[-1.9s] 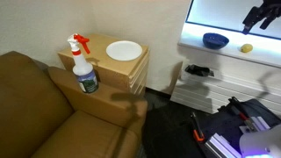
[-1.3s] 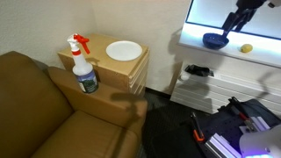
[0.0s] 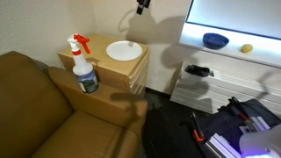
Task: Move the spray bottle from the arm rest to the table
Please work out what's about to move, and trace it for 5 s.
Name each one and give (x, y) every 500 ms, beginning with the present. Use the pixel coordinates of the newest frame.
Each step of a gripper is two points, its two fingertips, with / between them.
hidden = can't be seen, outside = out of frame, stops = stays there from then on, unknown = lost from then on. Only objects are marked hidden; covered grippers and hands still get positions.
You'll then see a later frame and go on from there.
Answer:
gripper: (145, 6)/(139, 12) outside outside/(89, 2) (83, 19)/(73, 26) (80, 22)/(69, 29) (72, 30)/(61, 37) (74, 33)/(63, 40) (77, 34)/(66, 42) (76, 38)/(65, 45) (80, 45)/(70, 53) (80, 44)/(72, 52)

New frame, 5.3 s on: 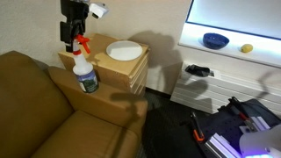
gripper: (78, 43)/(70, 51) (71, 39)/(61, 47) (72, 42)/(63, 50) (73, 42)/(63, 50) (72, 42)/(63, 50) (73, 42)/(63, 50) (80, 48)/(70, 56) (79, 45)/(69, 54) (76, 43)/(66, 52) (77, 44)/(70, 50) (77, 46)/(74, 48)

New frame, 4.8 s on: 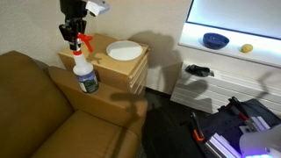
white spray bottle with red trigger: (84, 68) (84, 62) (84, 50) (106, 32) (123, 16) (154, 22) (187, 31) (203, 37) (224, 36) (252, 30) (265, 30)
gripper: (77, 46)/(73, 49) (78, 46)/(75, 48) (77, 24)/(73, 27) outside outside outside outside outside (237, 3)/(230, 2) outside outside

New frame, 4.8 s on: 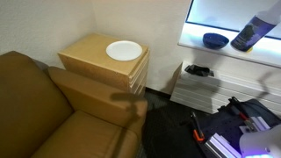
white spray bottle with red trigger: (261, 25) (272, 37) (277, 44) (279, 47) (279, 49) (279, 49) (277, 45) (277, 44) (276, 42) (272, 37) (270, 35)

